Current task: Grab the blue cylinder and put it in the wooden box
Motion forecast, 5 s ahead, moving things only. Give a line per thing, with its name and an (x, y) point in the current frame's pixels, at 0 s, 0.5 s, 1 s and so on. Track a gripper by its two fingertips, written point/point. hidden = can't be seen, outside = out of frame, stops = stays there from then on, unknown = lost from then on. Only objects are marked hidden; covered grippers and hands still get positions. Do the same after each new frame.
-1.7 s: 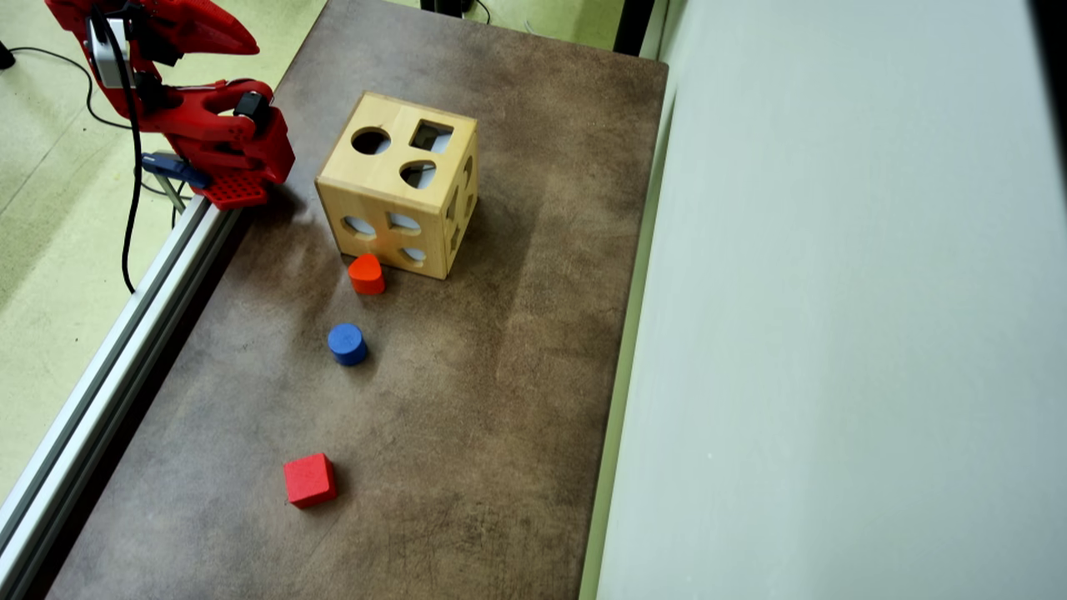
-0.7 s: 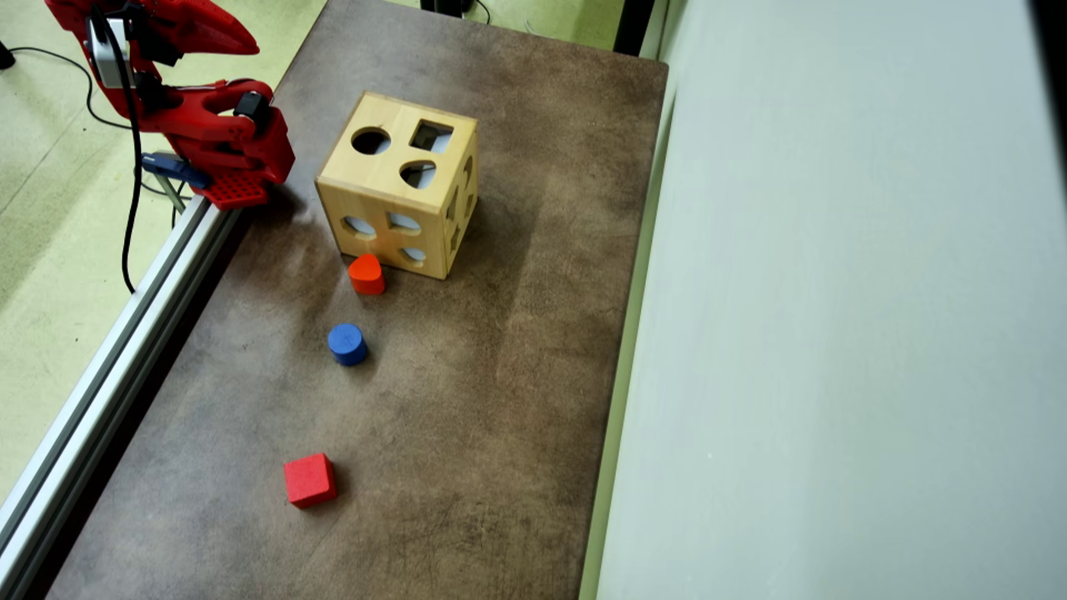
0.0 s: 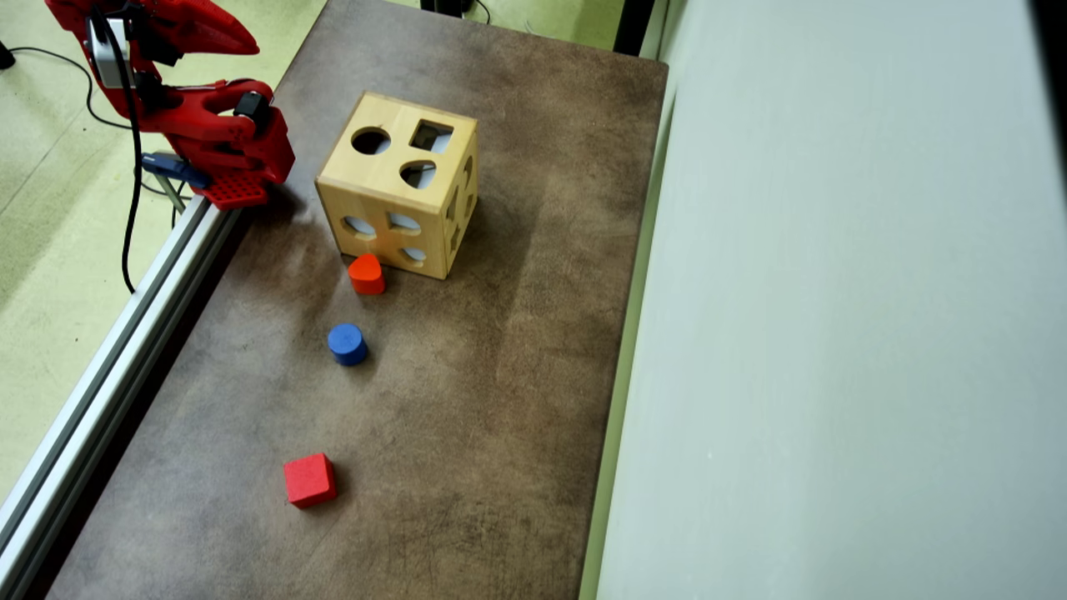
gripper: (268, 54)/(268, 54) (268, 54)/(268, 54) (268, 54)/(268, 54) (277, 60)/(278, 56) (314, 66)/(320, 60) (280, 197)/(292, 202) (286, 283)/(311, 297) (292, 291)/(319, 307) (307, 296)/(335, 313) (316, 315)/(358, 334) (320, 327)/(362, 346)

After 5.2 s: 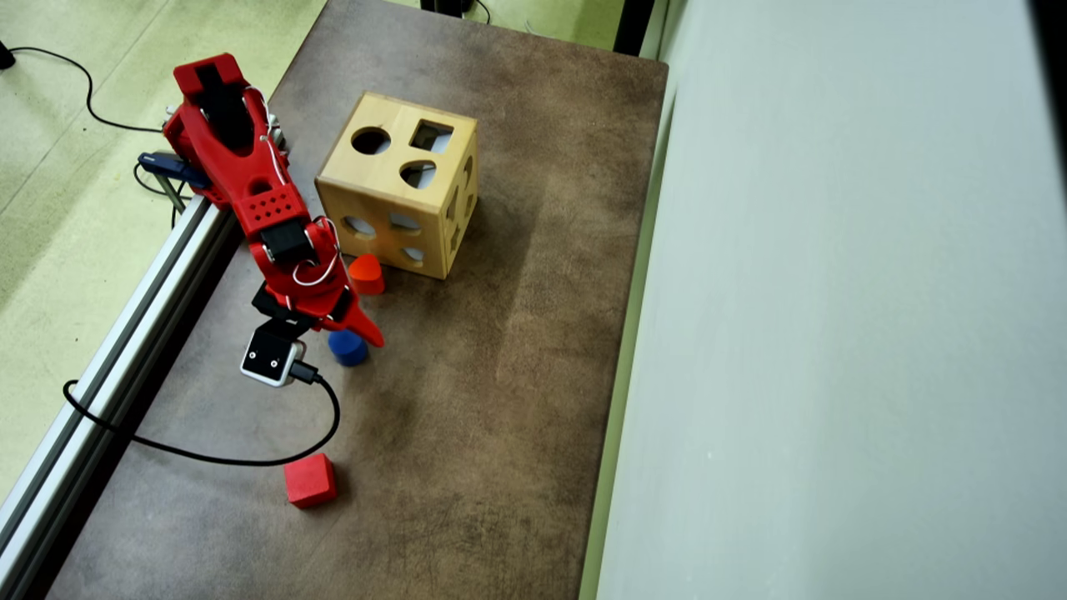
blue cylinder: (347, 345) (347, 345) (345, 344) (343, 344) (342, 346) (343, 352) (329, 297) (343, 232) (366, 168) (377, 127) (370, 118)
gripper: (320, 328)/(362, 347) (321, 328)/(362, 347) (325, 332)/(365, 351) (324, 332)/(352, 345) (325, 334)/(347, 344) (330, 344)/(351, 353) (318, 294)/(341, 301) (332, 197)/(358, 200) (375, 121)/(399, 116) (349, 128)/(373, 128) (352, 116)/(377, 114)

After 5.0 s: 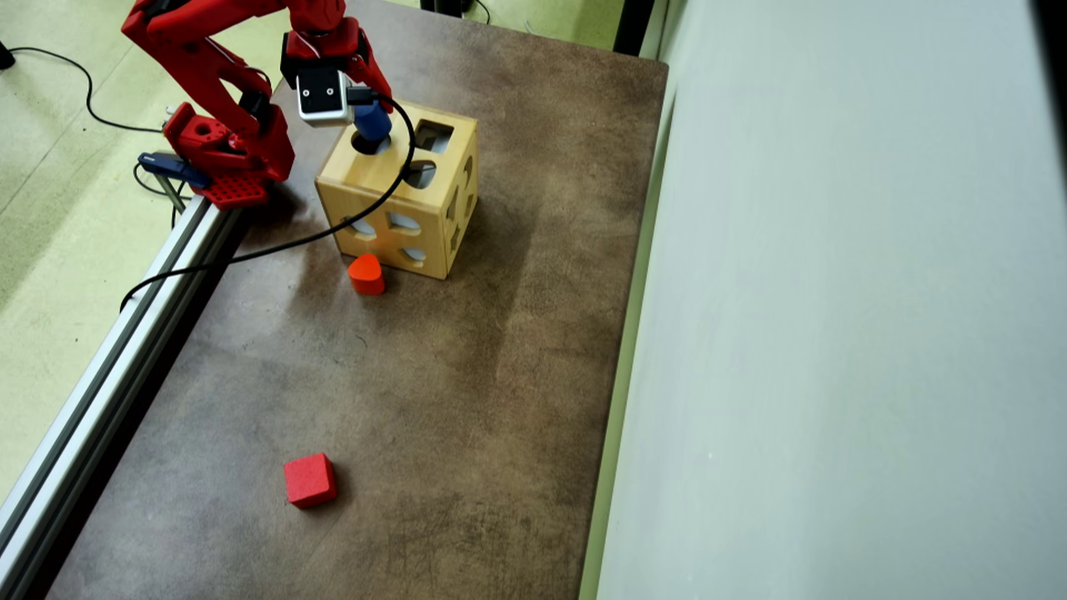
gripper: (352, 116)/(377, 114) (349, 119)/(374, 118) (345, 128)/(369, 129) (345, 128)/(369, 129) (346, 122)/(371, 122) (344, 128)/(369, 128) (344, 127)/(369, 128) (345, 124)/(370, 124) (345, 124)/(390, 123) (352, 83)/(393, 66) (316, 21)/outside

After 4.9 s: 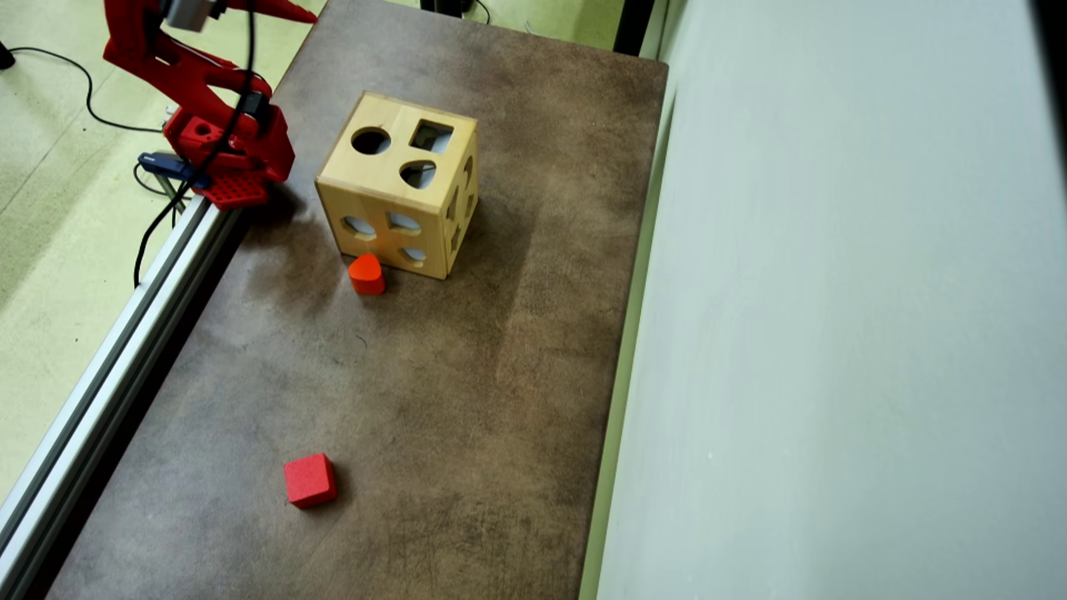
gripper: (324, 27)/outside (280, 2)/outside (267, 18)/(267, 1) (266, 47)/(266, 46) stops

